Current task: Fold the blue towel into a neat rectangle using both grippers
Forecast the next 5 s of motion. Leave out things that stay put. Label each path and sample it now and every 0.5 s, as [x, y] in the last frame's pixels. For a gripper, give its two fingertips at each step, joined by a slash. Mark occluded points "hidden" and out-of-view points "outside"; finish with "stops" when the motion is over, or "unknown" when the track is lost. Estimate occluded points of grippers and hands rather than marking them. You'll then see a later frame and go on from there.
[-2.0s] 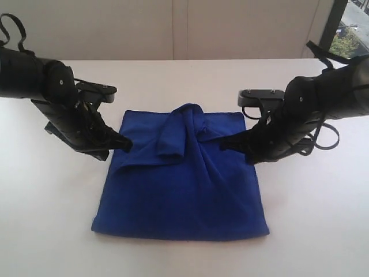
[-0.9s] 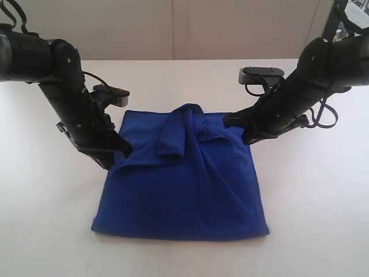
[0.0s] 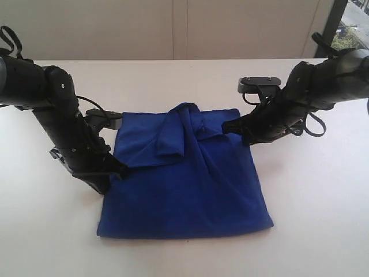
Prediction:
robot's left gripper: [103, 191]/[105, 192] [107, 147]/[109, 148] [108, 146]/[109, 147] [108, 146]/[110, 147] [108, 146]/[110, 147] [109, 144]/[110, 145] [116, 139]/[118, 139] [150, 146]/[152, 146] [146, 154]/[165, 152] [150, 154]/[168, 151] [152, 151]/[169, 147]
robot's right gripper: [244, 143]/[245, 143] [217, 116]/[217, 116] [192, 125]/[203, 137] [187, 113]/[196, 126] [194, 123]/[204, 136] [200, 123]/[203, 128] [201, 110]/[202, 110] [215, 106]/[215, 106] stops

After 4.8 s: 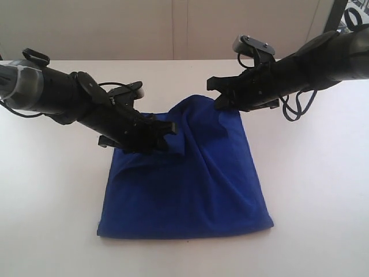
robot's left gripper: [149, 151]/[167, 148] [157, 154]/[175, 150] [164, 144]/[174, 143] [161, 145]/[175, 145] [160, 151]/[173, 151] [165, 148]/[167, 148] [161, 141]/[171, 141] [157, 148]/[170, 149] [156, 146]/[169, 148] [155, 150]/[168, 152] [160, 151]/[162, 152]

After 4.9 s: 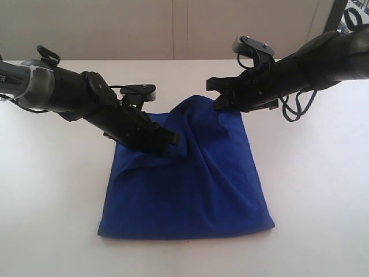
blue towel: [184, 175] [184, 166] [183, 158] [183, 149] [183, 162] [179, 188] [189, 196] [191, 188] [189, 171] [189, 158] [188, 154]
robot's left gripper: [160, 151]/[162, 152] [163, 135]/[165, 135] [111, 102]/[113, 103] [75, 77]/[76, 78] [52, 101]/[54, 102] [38, 158]/[40, 159] [62, 126]/[64, 126] [91, 111]/[93, 111] [99, 100]/[101, 101] [98, 78]/[100, 78] [88, 61]/[90, 62]
robot's right gripper: [214, 107]/[215, 107] [214, 107]/[215, 107] [235, 90]/[235, 89] [278, 78]/[278, 78] [310, 125]/[310, 125] [321, 139]/[322, 138] [316, 145]/[317, 144] [277, 104]/[278, 104] [269, 88]/[270, 88] [267, 69]/[268, 68] [266, 61]/[267, 61]

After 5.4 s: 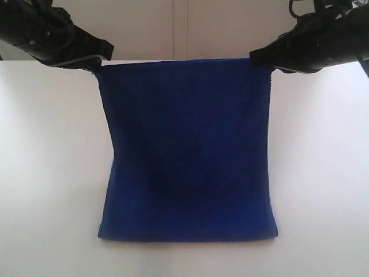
blue towel: [187, 151] [185, 147] [187, 155] [194, 169] [193, 171] [192, 172] [191, 173] [191, 173] [190, 173] [190, 171] [189, 168]
robot's left gripper: [96, 65]/[99, 65] [94, 55]/[96, 55] [95, 53]/[98, 53] [97, 55]/[99, 55] [101, 71]/[103, 71] [146, 109]/[147, 111] [160, 123]/[160, 124] [169, 126]/[168, 145] [169, 128]/[168, 147] [169, 136]/[169, 138] [169, 103]/[170, 104]
robot's right gripper: [265, 62]/[265, 62] [263, 60]/[264, 60] [263, 59]/[264, 58] [259, 61]/[260, 61] [255, 65]/[256, 65] [252, 81]/[252, 81] [251, 82]/[252, 82] [250, 84]/[251, 84] stops

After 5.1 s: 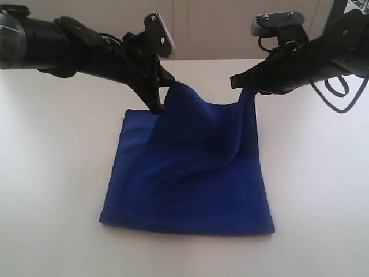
blue towel: [189, 167] [189, 161] [187, 166] [186, 155] [183, 144] [182, 143] [185, 147] [186, 149] [187, 153] [189, 160] [189, 164]
robot's left gripper: [171, 80]/[171, 82] [131, 81]/[133, 82] [115, 91]/[116, 92] [95, 71]/[97, 73] [88, 55]/[90, 56] [78, 48]/[80, 50] [96, 56]/[98, 57] [92, 58]/[93, 60] [103, 67]/[104, 68] [91, 66]/[93, 68] [107, 89]/[108, 90]
robot's right gripper: [250, 86]/[250, 86] [246, 95]/[247, 95] [246, 100]/[247, 100] [256, 75]/[257, 75] [259, 63]/[260, 63] [259, 64]/[259, 64] [260, 60]/[260, 59] [257, 69]/[258, 69] [259, 64]/[260, 64] [257, 70]/[257, 70] [253, 73]/[253, 73]

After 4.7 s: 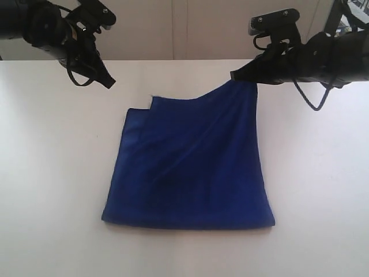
robot's left gripper: [94, 64]/[96, 65] [111, 87]/[113, 87] [141, 92]/[143, 91] [146, 96]/[157, 94] [151, 97]/[162, 95] [151, 101]/[163, 100] [148, 100]/[163, 100] [146, 94]/[161, 96] [146, 98]/[161, 100] [153, 105]/[160, 106] [155, 107]/[157, 108]
robot's right gripper: [254, 69]/[255, 69] [251, 87]/[251, 87] [250, 92]/[251, 92] stops

